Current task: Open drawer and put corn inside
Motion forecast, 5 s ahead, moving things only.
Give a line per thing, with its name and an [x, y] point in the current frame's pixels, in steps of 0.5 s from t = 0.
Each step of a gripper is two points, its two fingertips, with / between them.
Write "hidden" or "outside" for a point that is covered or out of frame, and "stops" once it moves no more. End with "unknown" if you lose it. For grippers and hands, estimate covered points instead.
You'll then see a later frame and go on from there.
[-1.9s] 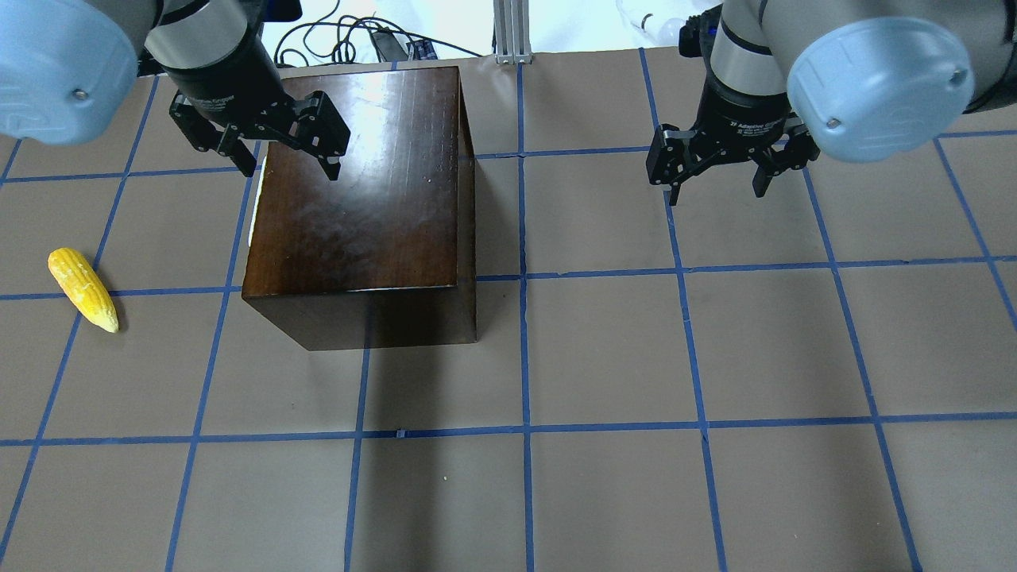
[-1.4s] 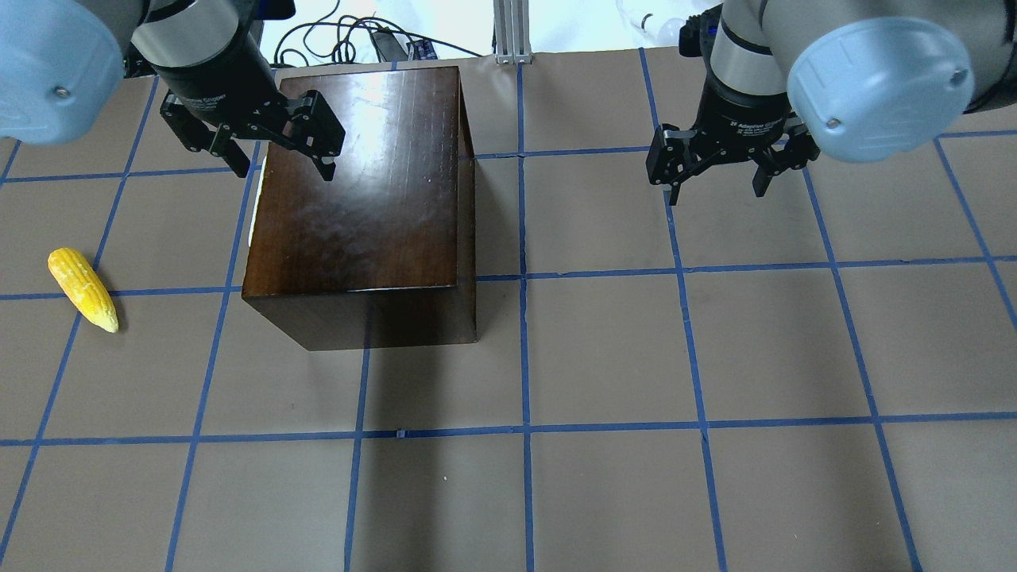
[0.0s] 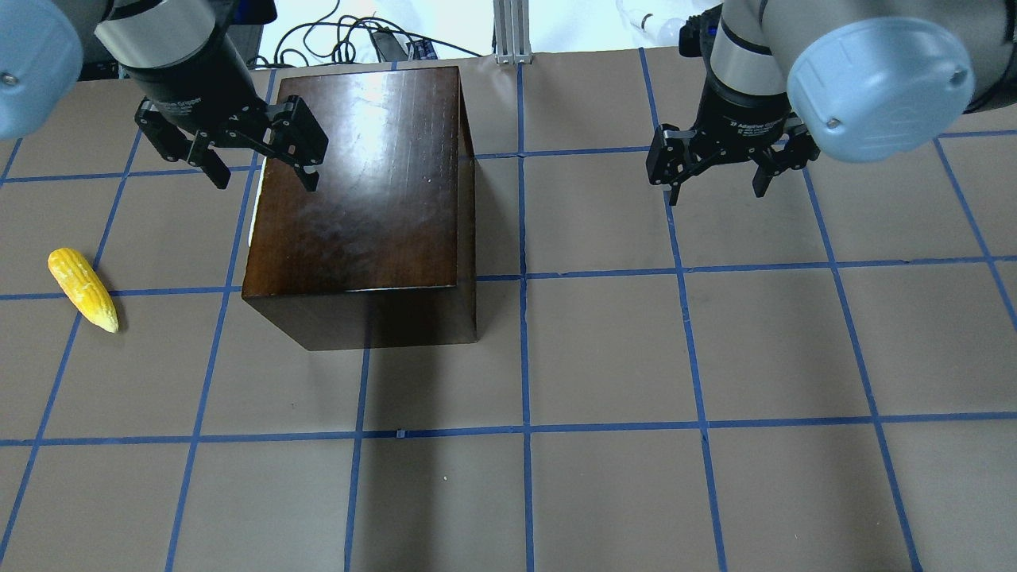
robot's left gripper: [228, 182]/[309, 183] [133, 167]/[214, 158] [63, 187]/[137, 175] [80, 184]/[139, 170] [132, 183]/[181, 172] [181, 192]/[226, 185] [208, 200]/[250, 194] [218, 203]/[259, 197] [226, 204]/[265, 197] [230, 207]/[269, 199] [233, 210]/[272, 202]

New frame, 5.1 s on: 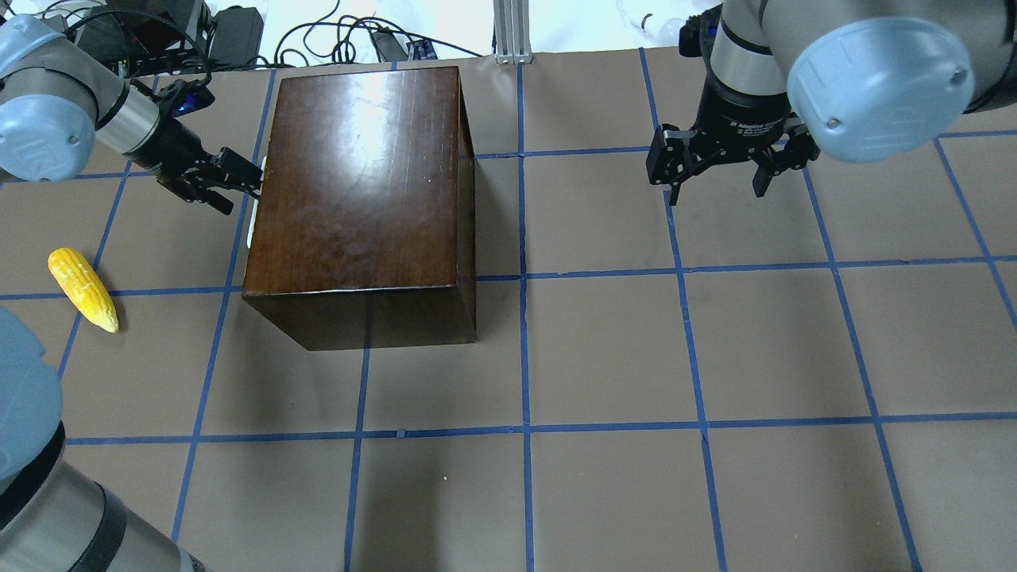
wooden drawer with white handle: [283, 203] [280, 204] [277, 205] [273, 205] [272, 205] [265, 207] [261, 208] [255, 208] [245, 210] [237, 212] [231, 214]
robot's left gripper: [233, 210]/[271, 202] [228, 204]/[267, 197] [222, 202]/[262, 195] [218, 202]/[257, 196] [216, 202]/[255, 196] [207, 200]/[246, 195] [201, 202]/[240, 198] [193, 203]/[232, 200] [182, 205]/[221, 202] [171, 208]/[209, 205] [159, 207]/[197, 206]

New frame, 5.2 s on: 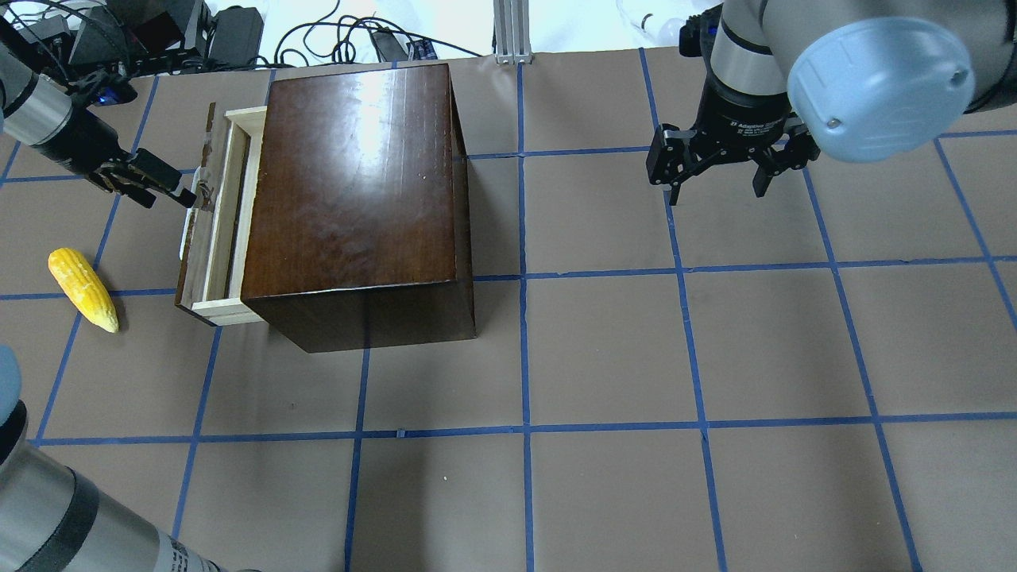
yellow corn cob: [83, 289] [83, 289] [83, 289] [83, 289] [83, 289] [83, 290] [83, 291] [68, 256] [53, 221] [57, 186] [130, 161]
robot's left gripper: [154, 204]/[192, 203] [143, 204]/[179, 204] [86, 222]/[126, 218] [37, 260]/[89, 242] [39, 277]/[92, 249] [58, 285]/[108, 258] [55, 299]/[101, 274] [61, 286]/[85, 274] [36, 228]/[64, 218] [54, 168]/[75, 164] [135, 134]/[154, 132]

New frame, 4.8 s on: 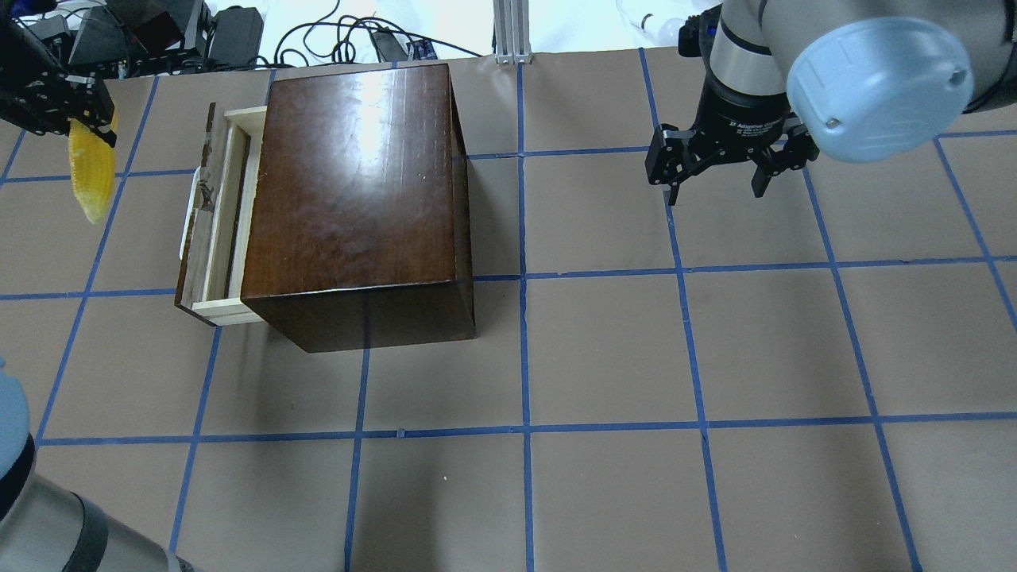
yellow corn cob: [92, 165] [180, 155] [216, 176] [227, 191] [227, 200] [235, 200] [254, 194] stops
robot's left gripper: [94, 146]/[114, 142] [181, 132]/[200, 130] [218, 155]/[236, 153] [232, 171]/[249, 168] [236, 182]/[252, 179] [217, 183]/[252, 176] [200, 175]/[253, 165] [177, 154]/[236, 146] [197, 132]/[262, 126] [232, 148]/[304, 150] [245, 175]/[318, 178]

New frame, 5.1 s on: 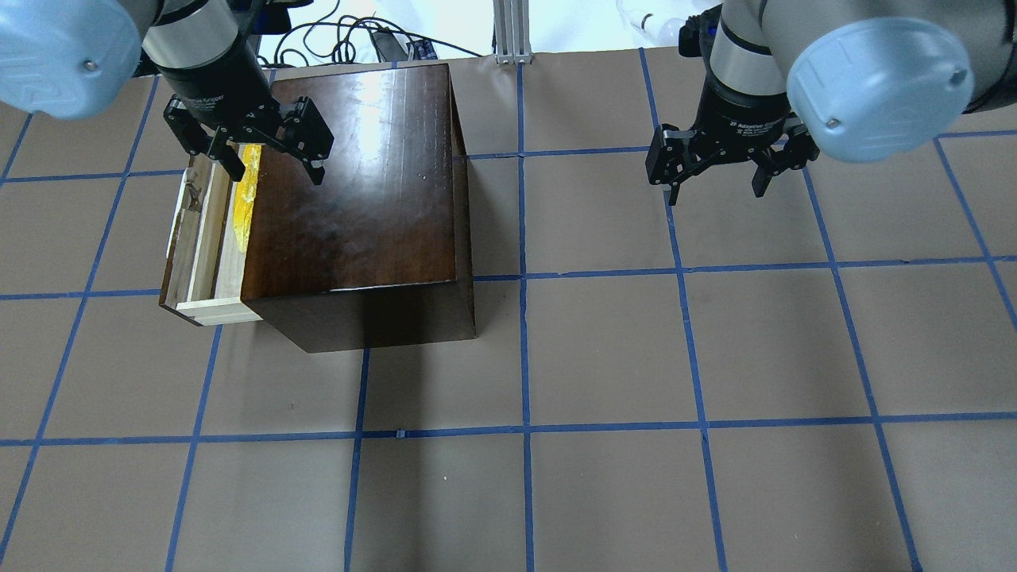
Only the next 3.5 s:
robot's left gripper: [244, 177]/[318, 179] [243, 189]/[317, 192] [239, 187]/[313, 190] [235, 183]/[310, 186] [234, 183]/[309, 186] [226, 178]/[302, 181] [218, 178]/[296, 182] [216, 177]/[294, 180]

